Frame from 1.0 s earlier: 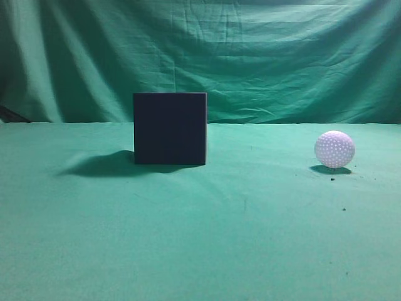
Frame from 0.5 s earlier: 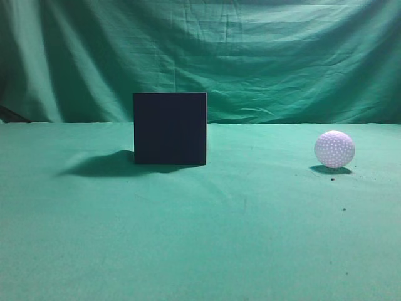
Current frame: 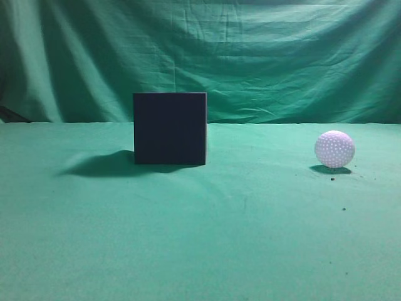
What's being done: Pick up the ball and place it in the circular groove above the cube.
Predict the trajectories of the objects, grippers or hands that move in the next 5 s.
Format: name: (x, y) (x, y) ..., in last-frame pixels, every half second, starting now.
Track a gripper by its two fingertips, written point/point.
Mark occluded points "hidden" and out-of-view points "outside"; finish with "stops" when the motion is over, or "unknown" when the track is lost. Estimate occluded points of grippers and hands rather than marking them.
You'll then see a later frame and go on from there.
white dimpled ball: (335, 149) (335, 149) (335, 149) (335, 149) (335, 149) (335, 149) (313, 110) (215, 24) (183, 61) (175, 81) (178, 92)
robot's right gripper: outside outside outside (367, 44)/(367, 44) (307, 117)/(343, 112) (305, 160)/(341, 151) (312, 142)/(333, 138) (191, 20)/(213, 25) (158, 70)/(180, 72) (153, 87)/(179, 88) (154, 11)/(185, 16)

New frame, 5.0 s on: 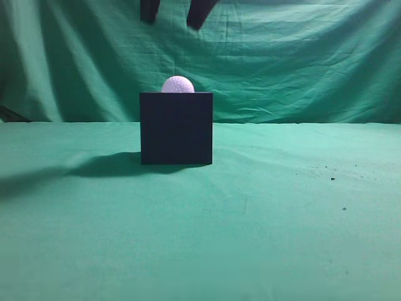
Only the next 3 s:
robot's right gripper: (153, 21)/(183, 25) outside outside stops

